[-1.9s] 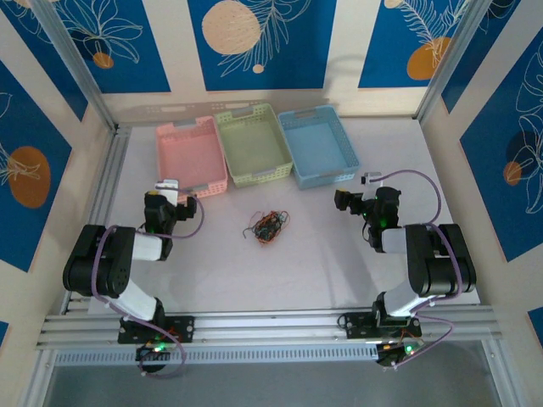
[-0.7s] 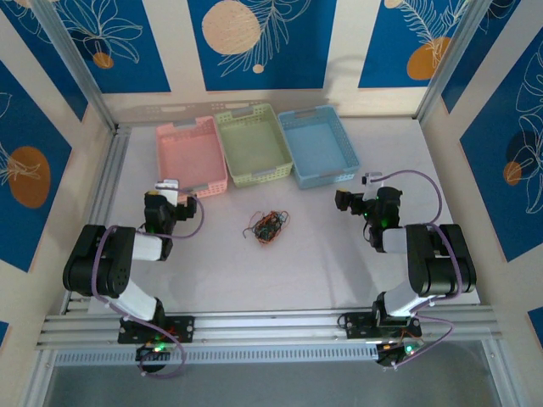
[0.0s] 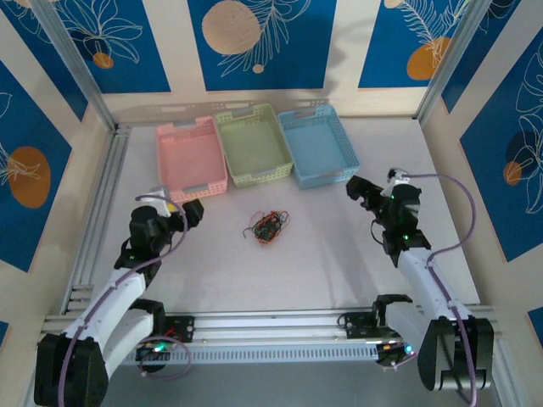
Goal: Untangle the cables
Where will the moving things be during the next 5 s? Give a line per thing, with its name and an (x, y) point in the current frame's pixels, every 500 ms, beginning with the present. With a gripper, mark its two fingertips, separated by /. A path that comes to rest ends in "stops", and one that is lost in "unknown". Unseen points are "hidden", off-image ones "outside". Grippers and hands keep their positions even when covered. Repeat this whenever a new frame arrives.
robot's left gripper: (174, 204)/(197, 199) (201, 231)/(218, 227) (203, 236)/(220, 230) (204, 236)/(221, 231) (205, 237)/(222, 232) (205, 237)/(222, 232) (219, 226)/(235, 224) (253, 219)/(268, 226) (255, 221)/(268, 228) (257, 224)/(265, 229) (257, 230)/(257, 231)
robot's right gripper: (353, 178)/(375, 188) (290, 206)/(303, 208) (286, 212)/(297, 213) (284, 215)/(290, 216) (284, 217)/(291, 218) (285, 219)/(286, 219) (288, 217)/(288, 217) stops

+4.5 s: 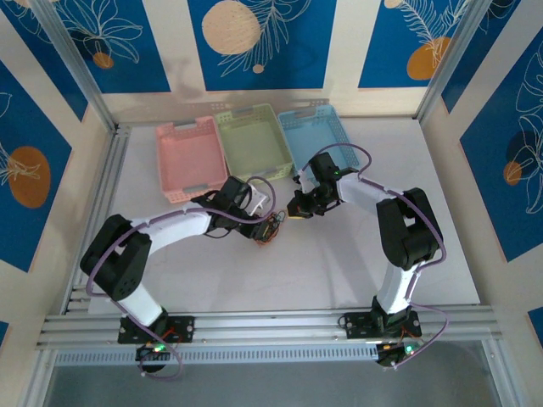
black cable: (269, 226) (264, 229) (258, 233) (252, 237) (250, 240) (254, 239) (257, 238) (258, 238) (274, 221) (288, 206) (282, 211)
orange cable: (269, 229) (265, 231) (260, 235) (255, 239) (253, 241) (255, 240) (258, 239) (259, 239) (275, 224) (288, 211) (282, 216)
green cable: (267, 228) (262, 232) (257, 236) (252, 240) (250, 241) (254, 241) (258, 240) (258, 240) (274, 222) (288, 207) (282, 213)
robot's left gripper: (257, 224)/(265, 229) (257, 230)/(258, 231) (246, 228)/(246, 228) (235, 235)/(236, 236) (255, 235)/(257, 236) (239, 232)/(256, 236) (237, 256)/(251, 259) (249, 257)/(250, 258) (265, 233)/(266, 233) stops
robot's right gripper: (288, 215)/(288, 215) (288, 215)/(288, 215) (289, 215)/(289, 215) (294, 212)/(294, 212) (294, 212)/(294, 212) (293, 212)/(294, 212) (293, 213)/(293, 213) (293, 213)/(293, 213) (296, 213)/(296, 213) (302, 208)/(304, 209) (288, 216)/(293, 218)

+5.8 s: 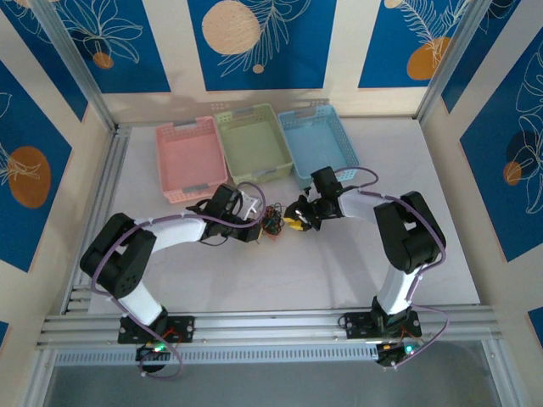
black cable: (272, 220) (271, 220) (271, 220) (262, 220) (254, 221) (244, 220) (229, 215) (229, 218) (237, 234) (243, 248) (242, 249)
orange cable: (271, 224) (271, 224) (271, 223) (271, 223) (272, 223) (270, 222) (261, 219) (260, 221) (269, 237) (276, 250) (276, 251)
green cable: (272, 222) (271, 222) (271, 221) (262, 223) (252, 225) (242, 226) (227, 222) (227, 224) (232, 240) (236, 253) (235, 253)
robot's left gripper: (260, 232)/(260, 232) (260, 232)/(260, 232) (259, 232)/(260, 233) (246, 237)/(247, 237) (210, 236)/(210, 236) (168, 215)/(169, 215) (130, 214)/(131, 214) (142, 214)/(143, 214) (214, 239)/(215, 239) (217, 245)/(217, 245) (221, 255)/(222, 255)
robot's right gripper: (285, 219)/(289, 224) (283, 217)/(288, 221) (287, 217)/(287, 217) (308, 217)/(308, 217) (326, 219)/(326, 219) (333, 222)/(333, 222) (329, 218)/(329, 218) (331, 219)/(331, 219) (335, 215)/(335, 217) (296, 215)/(302, 217) (247, 236)/(254, 236)

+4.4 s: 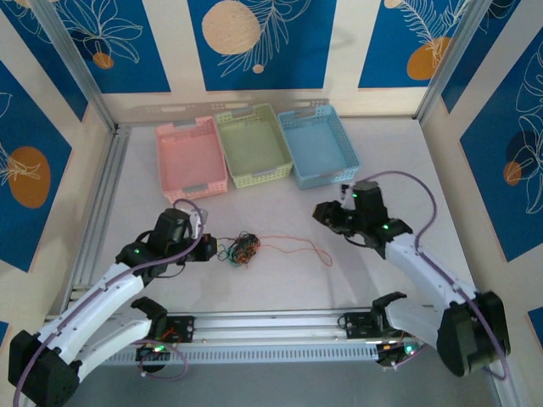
black cable: (243, 248) (242, 249) (241, 249) (241, 249) (240, 248) (241, 248) (254, 242) (255, 242) (255, 240) (255, 235) (249, 218)
orange cable: (276, 250) (276, 251) (276, 251) (276, 251) (276, 251) (276, 252) (273, 247) (275, 247) (275, 245) (266, 238) (248, 229)
green cable: (236, 253) (235, 253) (235, 254) (235, 254) (235, 254) (238, 256) (255, 254) (257, 254) (256, 253) (248, 245) (221, 226)
robot's left gripper: (216, 244)/(217, 244) (221, 255)/(222, 255) (221, 255)/(221, 255) (219, 256)/(220, 256) (220, 253)/(220, 253) (216, 252)/(224, 251) (214, 236)/(231, 236) (240, 246)/(253, 248) (248, 257)/(255, 257) (236, 247)/(237, 247) (179, 229)/(180, 230)
robot's right gripper: (314, 212)/(319, 216) (249, 231)/(257, 231) (241, 247)/(249, 245) (243, 251)/(251, 248) (242, 252)/(250, 249) (244, 253)/(245, 252) (268, 231)/(268, 231) (268, 230)/(268, 230) (268, 230)/(268, 230) (283, 228)/(283, 228) (322, 213)/(322, 213)

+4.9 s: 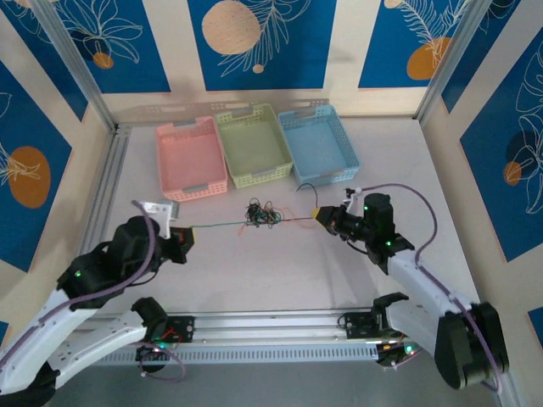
black cable: (270, 213) (166, 241) (216, 245) (276, 242) (286, 243) (285, 247) (285, 250) (286, 251) (287, 253) (287, 247) (288, 240)
orange cable: (271, 219) (156, 269) (198, 266) (257, 253) (268, 253) (264, 255) (263, 256) (263, 256) (262, 257) (265, 256) (269, 255)
green cable: (242, 220) (137, 249) (199, 242) (265, 238) (271, 246) (268, 251) (267, 254) (267, 254) (267, 255) (264, 250) (260, 245)
robot's left gripper: (191, 229)/(191, 229) (129, 229)/(130, 229) (182, 223)/(183, 223) (242, 220)/(242, 220) (230, 254)/(230, 254) (230, 255)/(230, 255) (229, 256)/(230, 256) (227, 256)/(227, 256) (220, 253)/(221, 253) (206, 244)/(206, 244) (198, 243)/(198, 244)
robot's right gripper: (314, 213)/(314, 213) (356, 221)/(356, 221) (357, 224)/(357, 224) (352, 225)/(352, 226) (308, 220)/(315, 224) (277, 233)/(288, 233) (275, 244)/(289, 241) (274, 255)/(287, 250) (283, 251)/(283, 250) (313, 229)/(313, 229) (335, 220)/(335, 220)

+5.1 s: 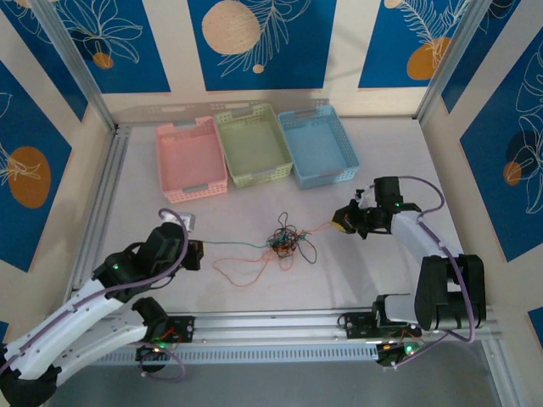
black cable: (288, 238) (292, 236) (293, 237) (294, 235) (295, 233) (296, 229) (298, 221) (299, 224) (333, 223) (319, 223) (322, 223)
orange cable: (270, 254) (272, 252) (273, 254) (272, 250) (270, 247) (272, 240) (288, 220) (295, 220) (284, 228) (288, 223) (294, 225)
green cable: (259, 243) (266, 242) (267, 243) (266, 240) (265, 237) (259, 233) (238, 228) (213, 229) (170, 240) (214, 233) (239, 242)
robot's left gripper: (200, 245)/(201, 245) (212, 247)/(212, 247) (215, 247)/(215, 247) (215, 247)/(215, 247) (215, 247)/(215, 247) (198, 237)/(198, 237) (151, 236)/(152, 236) (124, 240)/(125, 240) (111, 238)/(111, 238) (190, 237)/(191, 237) (225, 240)/(225, 240)
robot's right gripper: (331, 221)/(331, 221) (311, 210)/(320, 212) (285, 210)/(294, 210) (281, 215)/(288, 215) (280, 216)/(280, 216) (312, 198)/(312, 198) (353, 208)/(353, 208) (361, 211)/(361, 211) (384, 212)/(384, 212) (364, 204)/(364, 204) (353, 194)/(359, 201)

